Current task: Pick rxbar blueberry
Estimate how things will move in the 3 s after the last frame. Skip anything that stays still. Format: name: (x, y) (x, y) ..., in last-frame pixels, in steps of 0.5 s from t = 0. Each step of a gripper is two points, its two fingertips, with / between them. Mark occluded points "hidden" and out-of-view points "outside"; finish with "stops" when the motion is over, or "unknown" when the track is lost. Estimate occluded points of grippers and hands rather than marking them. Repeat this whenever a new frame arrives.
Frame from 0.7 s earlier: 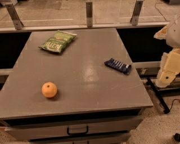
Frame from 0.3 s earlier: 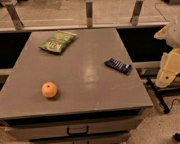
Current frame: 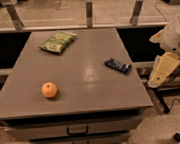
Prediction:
dark blue rxbar blueberry bar: (118, 66) (118, 66) (118, 66) (118, 66) (118, 67) (117, 65) (116, 60)
robot gripper: (151, 85)/(150, 40) (132, 83)/(136, 47) (119, 81)/(126, 53) (113, 78)/(120, 57) (113, 74)/(118, 60) (114, 69)/(116, 60) (113, 64)/(116, 54)

